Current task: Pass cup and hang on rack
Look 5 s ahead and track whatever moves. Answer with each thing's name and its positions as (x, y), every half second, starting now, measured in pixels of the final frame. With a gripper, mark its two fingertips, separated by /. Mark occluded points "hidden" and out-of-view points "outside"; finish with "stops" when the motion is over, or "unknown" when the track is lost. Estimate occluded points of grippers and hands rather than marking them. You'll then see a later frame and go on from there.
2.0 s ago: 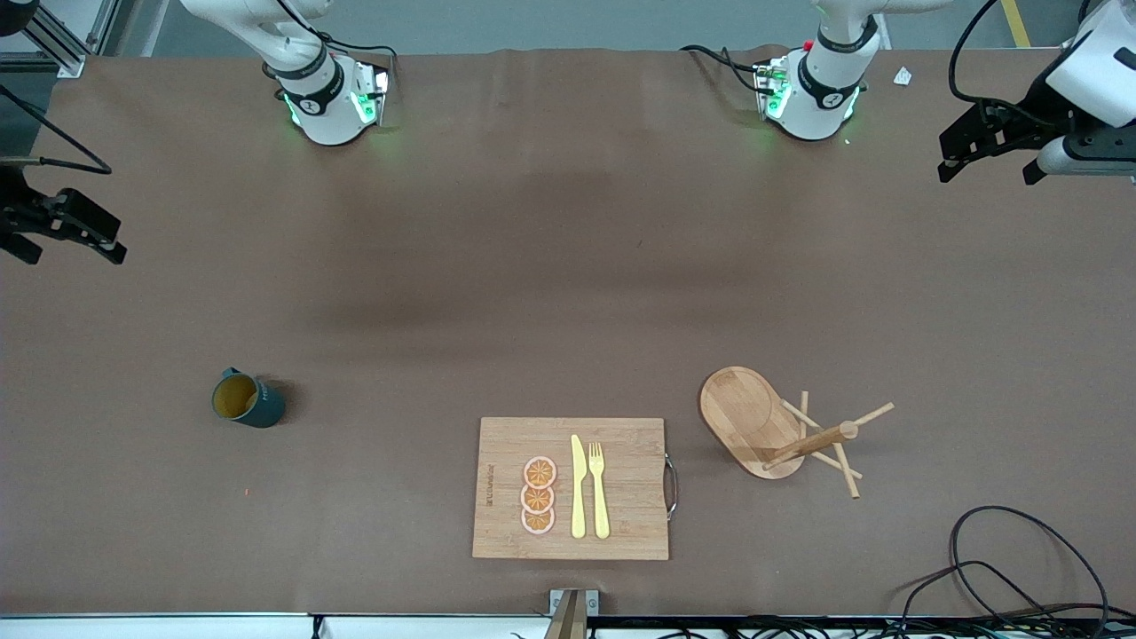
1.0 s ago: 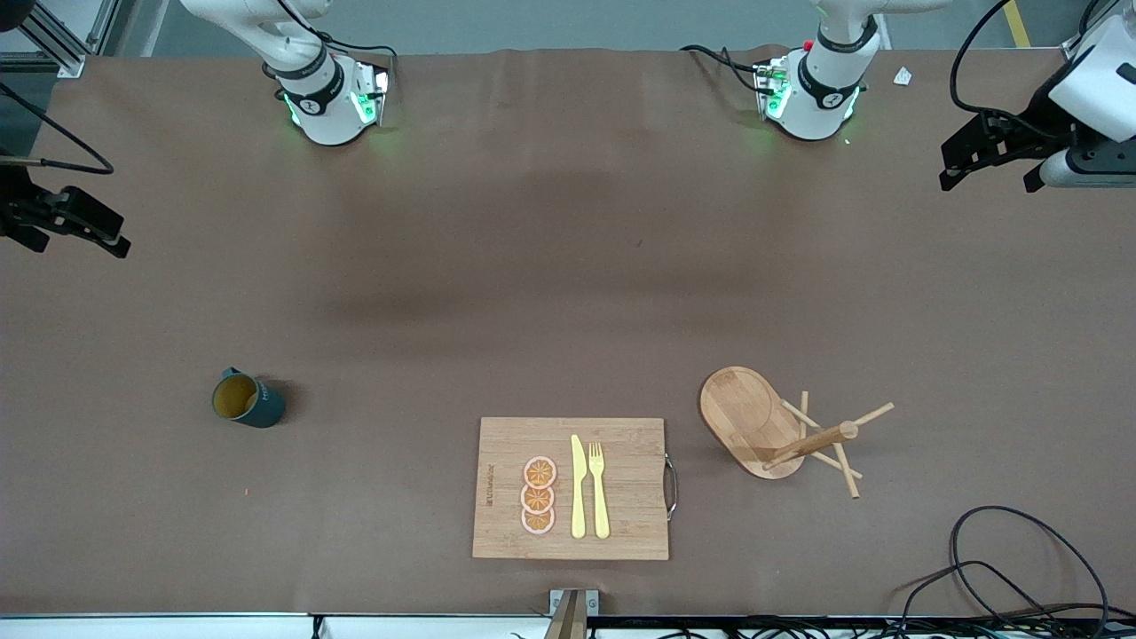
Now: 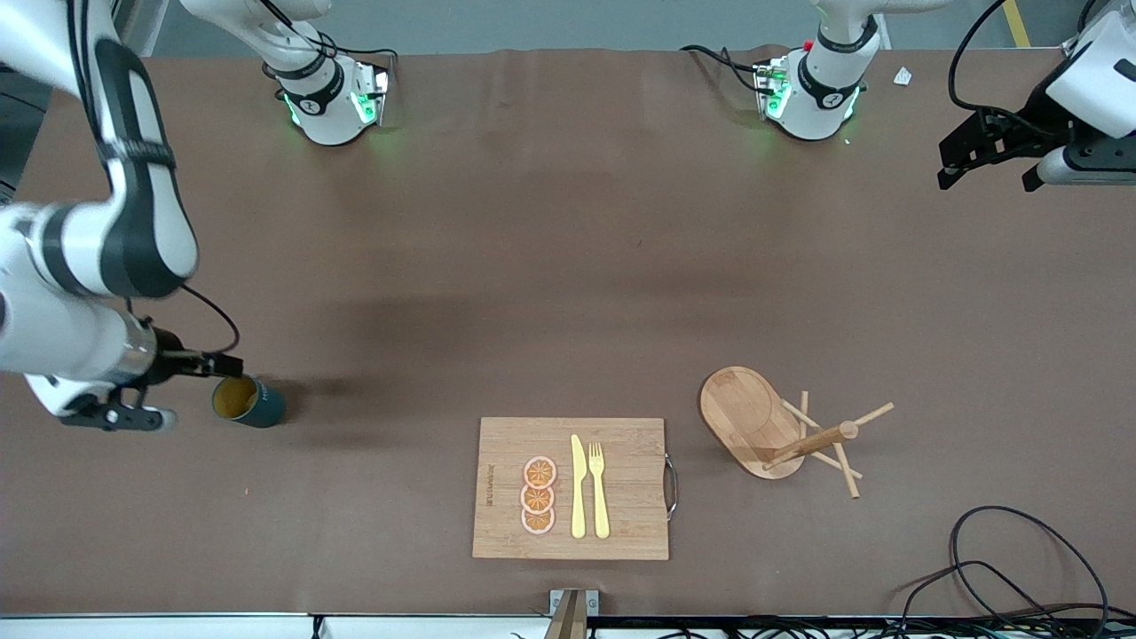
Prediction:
dark teal mug: (249, 399) (249, 399) (250, 405) (303, 410) (438, 392) (598, 359) (614, 356) stops
robot's left gripper: (942, 185)/(1020, 187) (941, 184)/(1019, 186) (939, 184)/(1017, 186) (938, 184)/(1016, 187) (937, 185)/(1015, 187) (937, 186)/(1015, 188) (913, 210)/(990, 214) (824, 230)/(894, 224) (727, 261)/(792, 245) (626, 309)/(677, 283) (583, 329)/(622, 300)
robot's right gripper: (179, 367)/(236, 371) (225, 405)/(272, 409) (252, 405)/(263, 406) (291, 417)/(293, 417) (481, 374)/(483, 374) (612, 351)/(614, 351) (613, 349)/(633, 351) (526, 394)/(578, 406) (319, 426)/(372, 446) (144, 399)/(202, 411) (79, 306)/(145, 312)

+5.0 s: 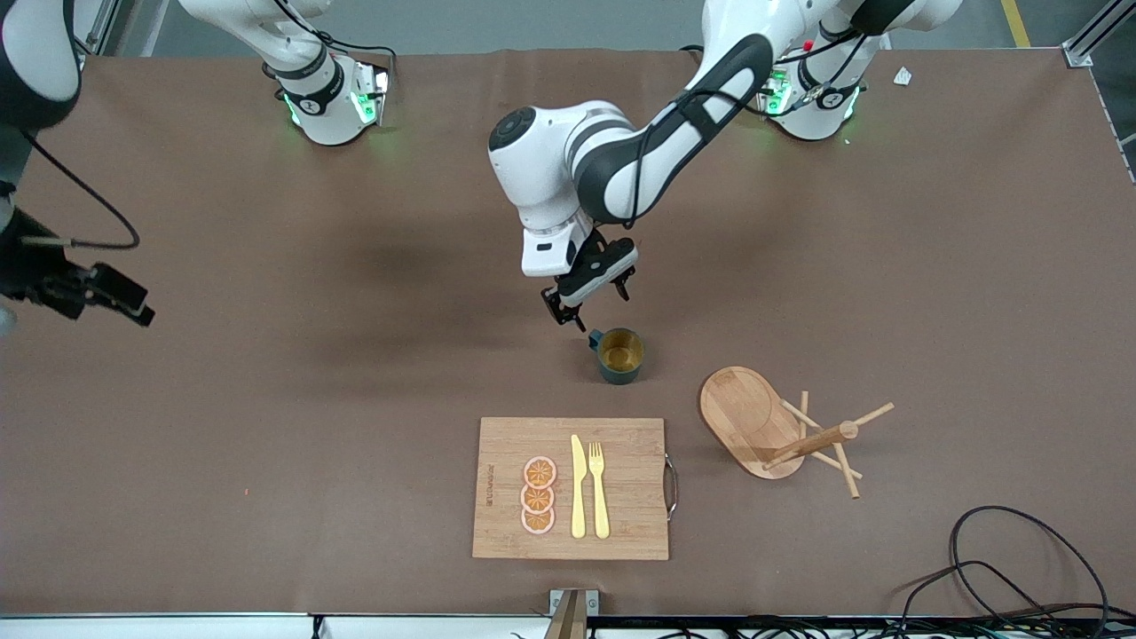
dark teal mug: (618, 355) (618, 355) (618, 355) (618, 355) (618, 358) (633, 367) (656, 377) (682, 388) (714, 396) (732, 389) (757, 401)
robot's left gripper: (583, 327)/(623, 298) (580, 345)/(613, 318) (580, 354)/(609, 329) (586, 355)/(606, 337) (592, 352)/(599, 345) (599, 359)/(607, 351) (622, 360)/(631, 351) (657, 374)/(663, 363) (706, 388)/(709, 376) (726, 376)/(730, 365) (760, 392)/(763, 380)
robot's right gripper: (82, 314)/(147, 320) (30, 255)/(102, 263) (17, 254)/(90, 263) stops

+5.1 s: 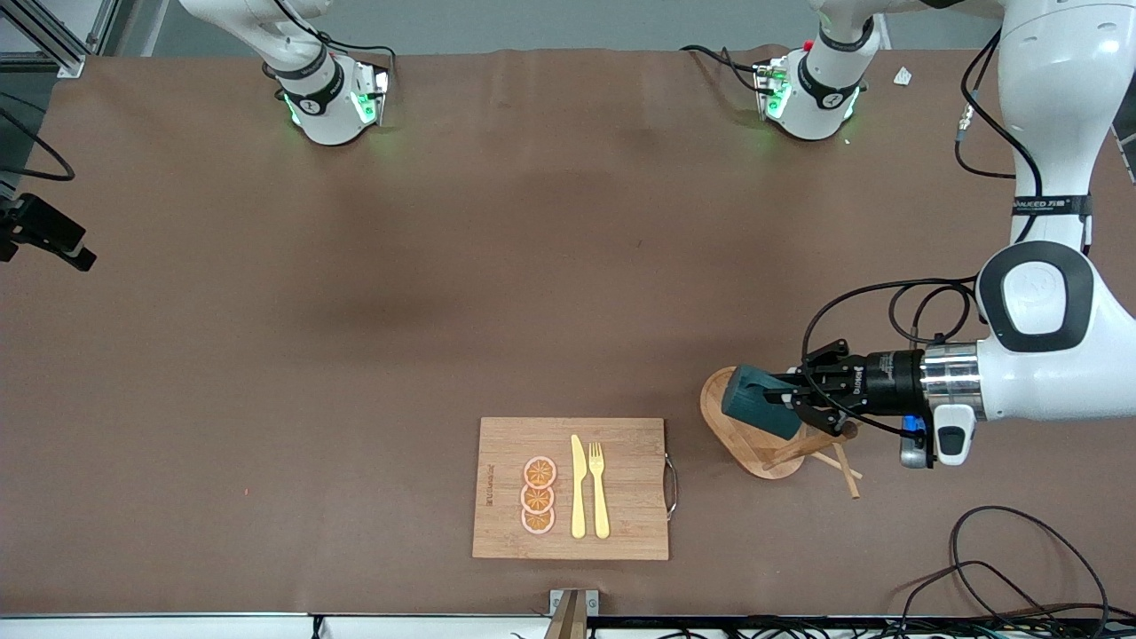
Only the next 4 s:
robot's left gripper: (766, 395)/(768, 384) (783, 404)/(784, 392) (786, 408)/(788, 396) (789, 417)/(793, 390) (821, 425)/(826, 371) (872, 353)/(912, 318) (937, 281)/(1008, 269) (945, 206)/(1020, 202) (933, 184)/(1008, 180)

